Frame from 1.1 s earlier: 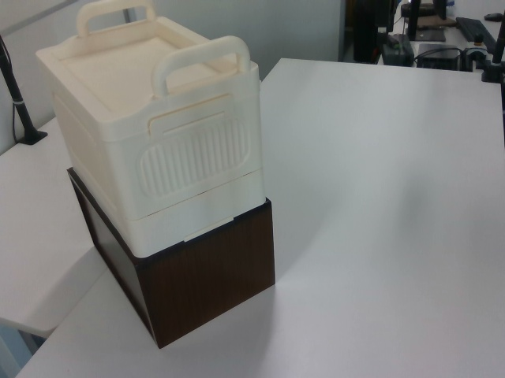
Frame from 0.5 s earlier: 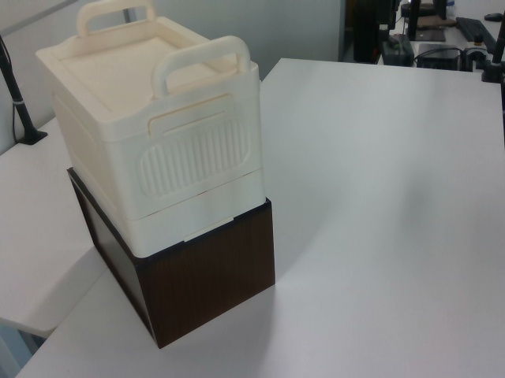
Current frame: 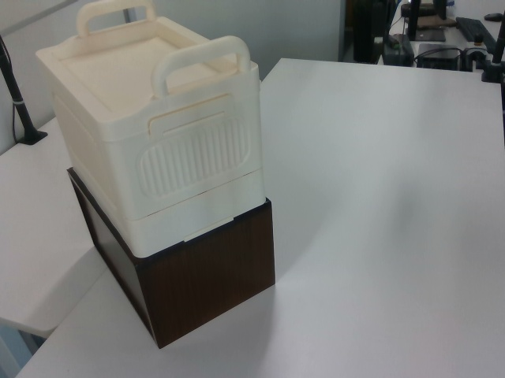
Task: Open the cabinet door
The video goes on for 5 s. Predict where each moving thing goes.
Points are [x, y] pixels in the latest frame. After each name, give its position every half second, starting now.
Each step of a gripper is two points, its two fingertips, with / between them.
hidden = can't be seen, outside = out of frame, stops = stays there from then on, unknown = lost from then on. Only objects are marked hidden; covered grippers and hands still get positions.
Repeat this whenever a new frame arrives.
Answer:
gripper: [384, 43]/[379, 54] [347, 73]/[344, 86] [317, 93]/[325, 108] [283, 103]/[295, 119] [264, 103]/[280, 122] [248, 119]/[258, 132] [250, 125]/[253, 129] [260, 123]/[263, 127] [289, 109]/[292, 111] [328, 85]/[337, 91] [343, 50]/[357, 62]

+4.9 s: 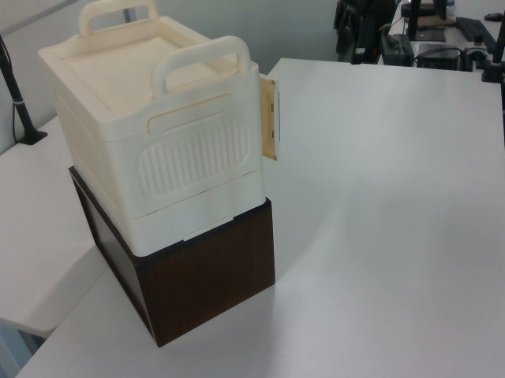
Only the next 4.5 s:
cream plastic cabinet door: [227, 102] [229, 100] [230, 100] [230, 100] [231, 99] [232, 99] [241, 89] [241, 72] [223, 64] [221, 64]
gripper: [341, 54]/[354, 65] [356, 47]/[361, 58] [340, 50]/[343, 62] [294, 59]/[295, 72] [288, 67]/[290, 80] [273, 74]/[272, 93] [278, 50]/[271, 70] [293, 15]/[284, 35] [319, 29]/[313, 47] [385, 45]/[374, 59]

